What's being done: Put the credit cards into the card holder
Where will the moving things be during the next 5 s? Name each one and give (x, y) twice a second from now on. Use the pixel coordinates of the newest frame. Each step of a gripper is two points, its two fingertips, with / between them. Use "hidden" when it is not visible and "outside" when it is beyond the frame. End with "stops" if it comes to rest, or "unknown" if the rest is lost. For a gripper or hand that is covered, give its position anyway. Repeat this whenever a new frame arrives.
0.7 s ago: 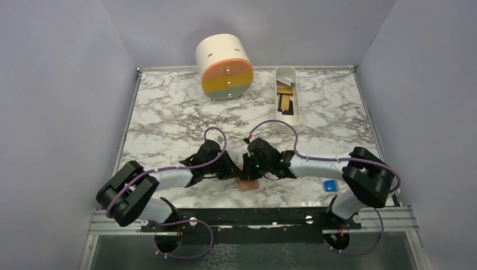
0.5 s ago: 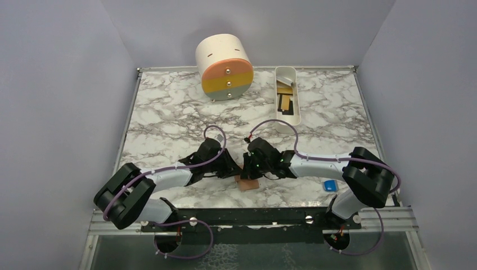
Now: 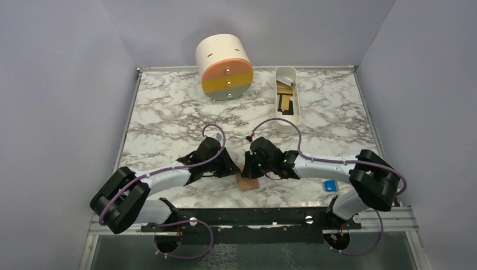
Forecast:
robot's left gripper: (237, 171)/(240, 170) (237, 172)/(239, 171) (236, 173)/(238, 172) (236, 173)/(238, 172) (237, 172)/(239, 171) (243, 173)/(243, 173) (245, 176)/(245, 176) (245, 176)/(245, 176) (246, 176)/(246, 176) (243, 156)/(251, 155) (212, 129)/(233, 129)
robot's right gripper: (242, 175)/(243, 174) (245, 175)/(246, 175) (246, 176)/(247, 175) (247, 177)/(248, 177) (247, 177)/(248, 177) (247, 178)/(248, 177) (247, 178)/(248, 178) (248, 178)/(248, 178) (247, 178)/(248, 178) (246, 167)/(262, 163) (266, 138)/(286, 134)

